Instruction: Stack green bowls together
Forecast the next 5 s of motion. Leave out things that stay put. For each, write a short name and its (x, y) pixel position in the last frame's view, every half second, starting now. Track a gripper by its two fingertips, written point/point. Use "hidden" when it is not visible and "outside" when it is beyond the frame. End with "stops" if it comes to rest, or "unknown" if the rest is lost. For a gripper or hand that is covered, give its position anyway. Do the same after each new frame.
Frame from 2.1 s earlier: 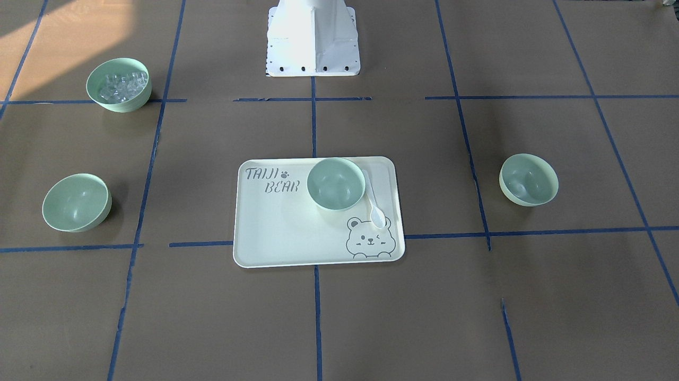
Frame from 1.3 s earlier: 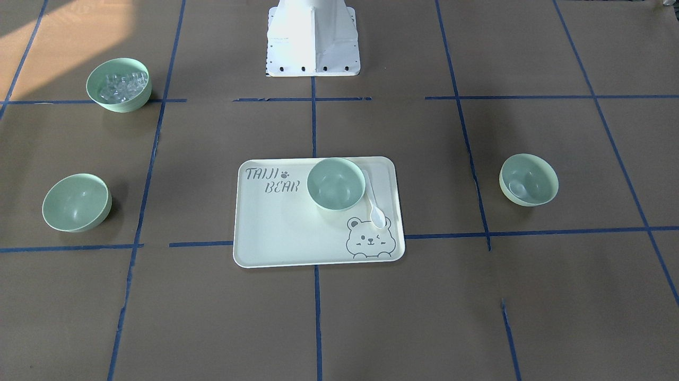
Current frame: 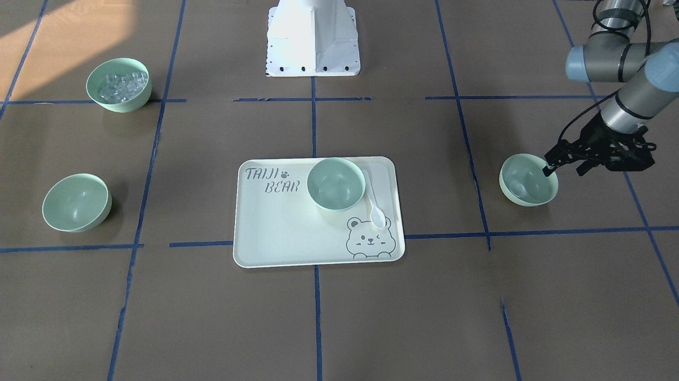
empty green bowl: (528, 180) (528, 180) (527, 180) (523, 173) (517, 164) (509, 160) (501, 164) (466, 166) (419, 168) (373, 169) (355, 174)
robot's left gripper: (577, 174)/(545, 174) (559, 179)/(533, 180) (554, 180)/(537, 181) (545, 178)/(543, 178) (539, 163)/(538, 163) (527, 161)/(525, 161) (521, 163)/(520, 164) (507, 172)/(505, 173) (445, 170)/(444, 171) (393, 164)/(391, 165) (367, 165)/(366, 166)
robot's right gripper: outside outside outside outside (32, 174)/outside (57, 192)/(17, 195) (80, 199)/(41, 201) (79, 201)/(56, 203) (61, 199)/(59, 199) (53, 198)/(52, 198) (56, 195)/(55, 195)

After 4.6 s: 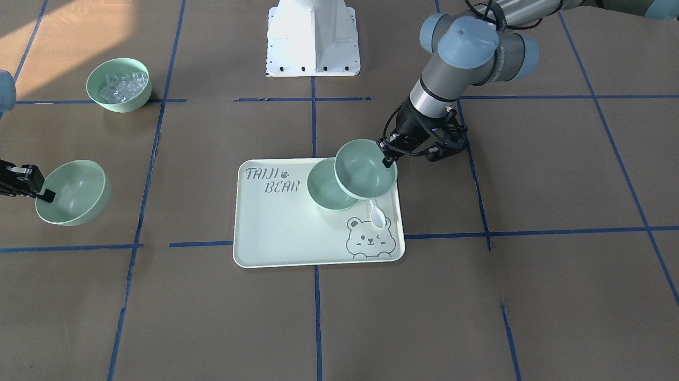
empty green bowl: (366, 169) (353, 174) (340, 180) stops
empty green bowl: (73, 193) (78, 189) (83, 186) (147, 179) (233, 171) (289, 171) (329, 171) (331, 174) stops
robot's left gripper: (388, 164)/(386, 164) (366, 166)/(364, 166) (362, 170)/(357, 172) (386, 165)/(355, 174) (433, 167)/(397, 174) (492, 174)/(452, 178) (533, 177)/(492, 179) (538, 177)/(496, 180) (538, 178)/(497, 180) (560, 175)/(519, 175) (636, 167)/(593, 162)
robot's right gripper: (54, 198)/(52, 198) (56, 195)/(55, 195) (61, 192)/(60, 192) (99, 192)/(97, 192) (212, 179)/(210, 179) (281, 172)/(279, 172) (304, 175)/(302, 175) (307, 174)/(304, 175) (317, 175)/(285, 179) (253, 195)/(214, 200) (130, 203)/(90, 212)

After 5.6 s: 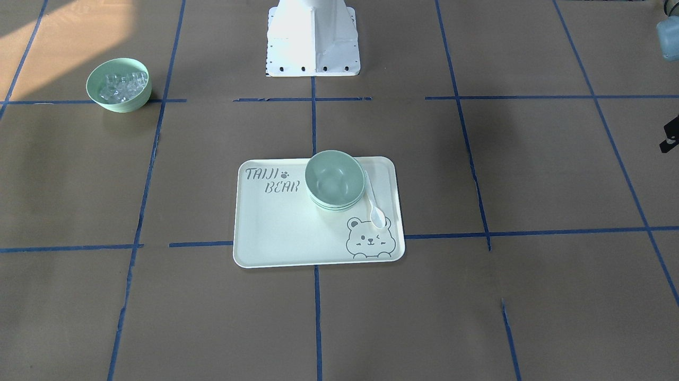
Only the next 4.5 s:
robot's left gripper: outside/(663, 151) outside outside stops

